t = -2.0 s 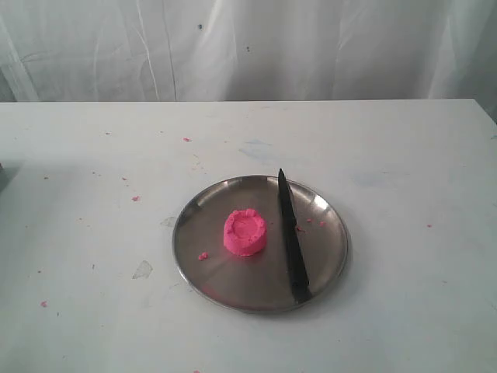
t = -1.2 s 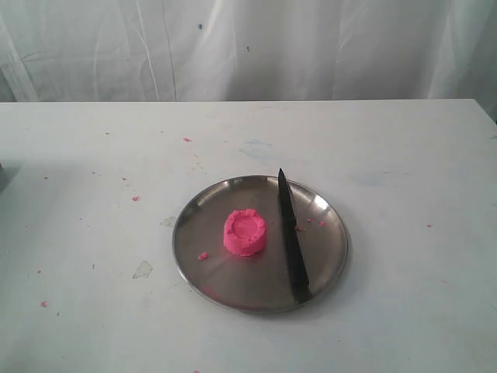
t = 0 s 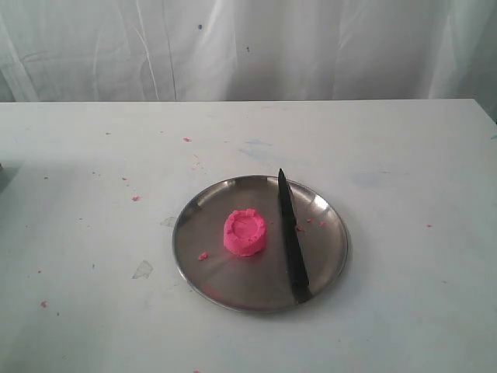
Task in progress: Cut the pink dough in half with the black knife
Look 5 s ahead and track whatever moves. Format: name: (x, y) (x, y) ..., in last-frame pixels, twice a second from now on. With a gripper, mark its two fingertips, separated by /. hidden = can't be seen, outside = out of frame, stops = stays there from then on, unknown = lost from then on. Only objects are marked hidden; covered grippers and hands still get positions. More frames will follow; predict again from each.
black knife: (293, 237) (293, 237) (293, 237) (293, 237) (293, 237) (293, 237) (293, 237) (293, 237) (293, 237) (298, 233) (322, 215)
right gripper: outside outside outside (394, 294)/(398, 283) (347, 259)/(354, 250) (286, 227)/(315, 218) (275, 236)/(309, 226) (277, 254)/(309, 246) (283, 265)/(307, 260) (297, 265)/(311, 261) (333, 247)/(347, 239)

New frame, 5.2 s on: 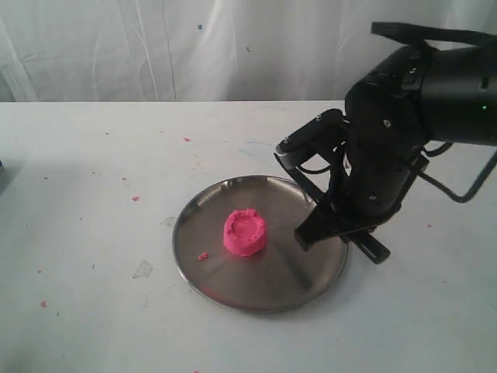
black knife: (332, 208) (324, 226) (316, 244) (311, 256) (308, 260) (304, 260) (310, 252) (325, 241) (309, 279) (308, 281) (305, 269)
pink dough: (245, 232) (245, 232) (245, 232) (245, 232) (245, 232) (236, 240) (222, 252) stops
right gripper: (347, 239)/(362, 231) (339, 256)/(353, 247) (331, 272)/(345, 263) (324, 284)/(338, 275) (320, 288)/(333, 279) (318, 287)/(331, 278) (330, 287)/(342, 277) (350, 291)/(362, 281) (329, 327)/(341, 317) (326, 321)/(338, 311) (324, 309)/(335, 298)

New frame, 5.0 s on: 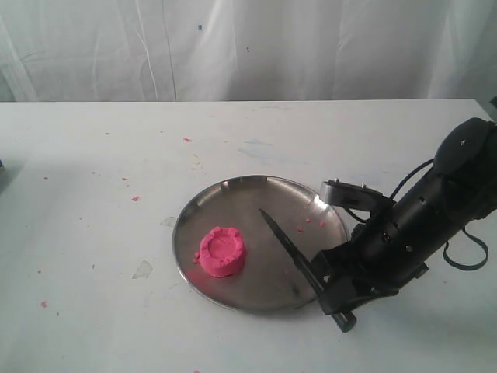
black knife: (305, 269) (269, 211) (260, 197) (261, 183) (275, 182) (292, 186) (305, 188) (305, 202) (297, 235) (281, 254) (281, 256)
pink dough: (222, 252) (222, 252) (222, 252) (222, 252) (222, 252) (222, 252) (223, 251) (235, 248) (249, 244) stops
right gripper: (324, 309)/(335, 298) (297, 270)/(309, 256) (293, 266)/(306, 250) (294, 253)/(306, 237) (305, 248)/(317, 234) (319, 247)/(331, 234) (330, 245)/(342, 234) (333, 258)/(344, 247) (330, 285)/(342, 274) (314, 296)/(325, 284) (314, 298)/(326, 287)
left gripper: outside outside outside outside outside outside (198, 259)/(199, 252) (210, 251)/(212, 244) (228, 230)/(230, 223) (242, 216)/(243, 209) (250, 226)/(251, 219)

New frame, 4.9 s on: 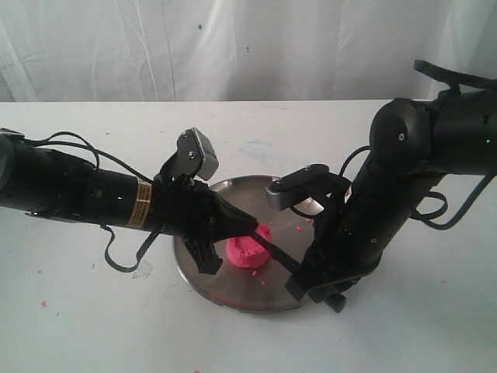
right gripper: (314, 298)/(325, 287) (315, 298)/(326, 287) (312, 294)/(324, 282) (310, 291)/(322, 279) (308, 290)/(320, 278) (307, 289)/(318, 277) (304, 294)/(316, 283) stops
left gripper: (256, 228)/(257, 221) (226, 216)/(228, 209) (229, 187)/(231, 181) (237, 198)/(238, 192) (235, 206)/(236, 200) (235, 206)/(236, 200) (235, 206)/(236, 200) (235, 206)/(236, 200) (235, 207)/(237, 201) (236, 211)/(237, 204) (236, 212)/(237, 206)

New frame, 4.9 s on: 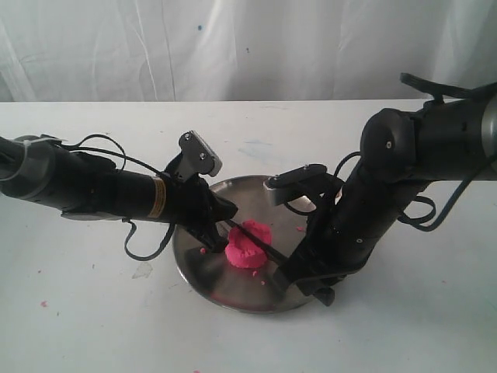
left gripper: (236, 212)/(238, 206) (235, 214)/(237, 207) (234, 215)/(235, 209) (234, 215)/(236, 208) (234, 214)/(236, 208) (235, 214)/(236, 207) (238, 213)/(239, 207) (238, 213)/(240, 207) (238, 211)/(239, 205) (238, 211)/(240, 204) (225, 204)/(227, 198)

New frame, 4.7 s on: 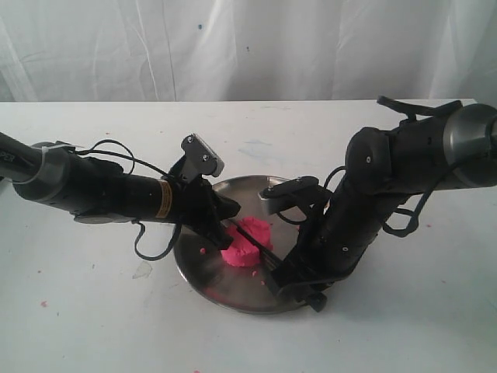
black knife: (271, 260) (269, 255) (268, 253) (271, 246) (278, 230) (285, 215) (290, 234) (289, 259) (282, 270) (263, 278) (255, 271)
right gripper: (297, 298)/(309, 288) (293, 295)/(305, 284) (292, 294)/(304, 284) (296, 288)/(307, 278) (304, 275)/(316, 264) (313, 261)/(326, 250) (318, 279)/(330, 269) (317, 301)/(329, 291) (312, 311)/(323, 300) (296, 320)/(308, 309) (289, 312)/(300, 301)
left gripper: (238, 211)/(240, 204) (216, 200)/(218, 194) (177, 157)/(179, 150) (150, 124)/(152, 117) outside outside outside outside outside outside outside

